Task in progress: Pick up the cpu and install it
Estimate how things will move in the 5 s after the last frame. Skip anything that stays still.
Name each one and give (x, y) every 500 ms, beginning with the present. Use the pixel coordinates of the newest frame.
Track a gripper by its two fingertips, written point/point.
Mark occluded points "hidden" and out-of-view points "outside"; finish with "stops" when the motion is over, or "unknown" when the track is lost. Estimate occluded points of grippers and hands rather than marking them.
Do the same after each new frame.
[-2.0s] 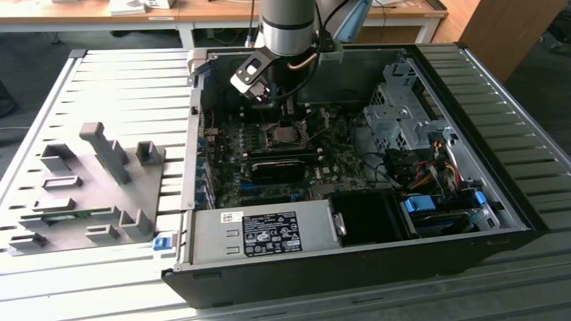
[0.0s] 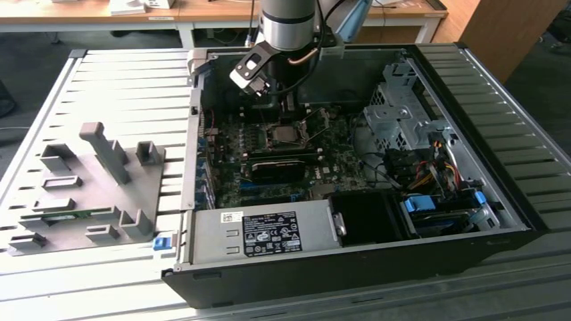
gripper: (287, 127)/(287, 127) (287, 125)/(287, 125) (287, 123)/(287, 123) (287, 121)/(287, 120) (287, 118)/(287, 118) (288, 121)/(288, 121) (291, 123)/(291, 122) (302, 122)/(302, 121) (310, 121)/(310, 120) (314, 120)/(313, 120) (318, 118)/(318, 118)

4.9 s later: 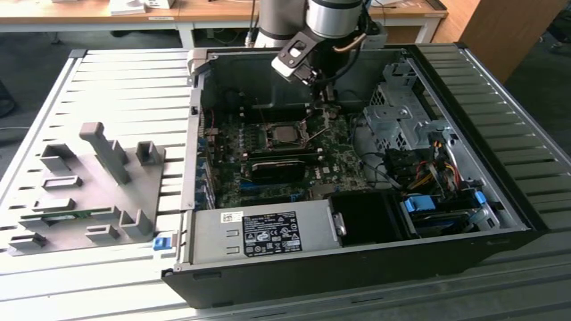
gripper: (317, 118)/(317, 118) (322, 118)/(322, 118) (326, 118)/(326, 118) (330, 118)/(330, 117) (333, 117)/(333, 117) (336, 117)/(336, 117) (338, 117)/(338, 117) (339, 119)/(339, 118) (338, 122)/(337, 121) stops

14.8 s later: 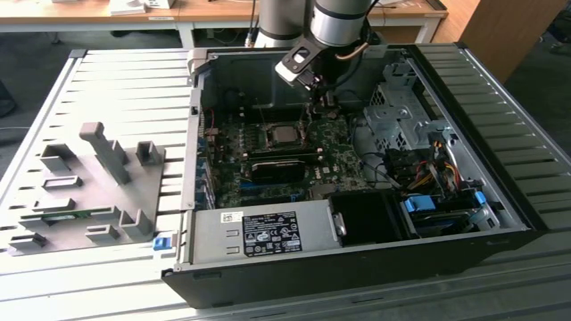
metal CPU socket retention bracket: (304, 122) (304, 122) (303, 121) (302, 121) (301, 121) (299, 121) (298, 122) (296, 122) (292, 124) (289, 126) (286, 129)
gripper: (316, 122)/(316, 122) (315, 122)/(315, 122) (314, 122)/(314, 122) (313, 123)/(313, 122) (310, 123)/(310, 123) (308, 123)/(308, 123) (306, 124)/(306, 123) (303, 124)/(303, 124) (294, 127)/(294, 127) (287, 130)/(287, 130) (284, 132)/(284, 132)

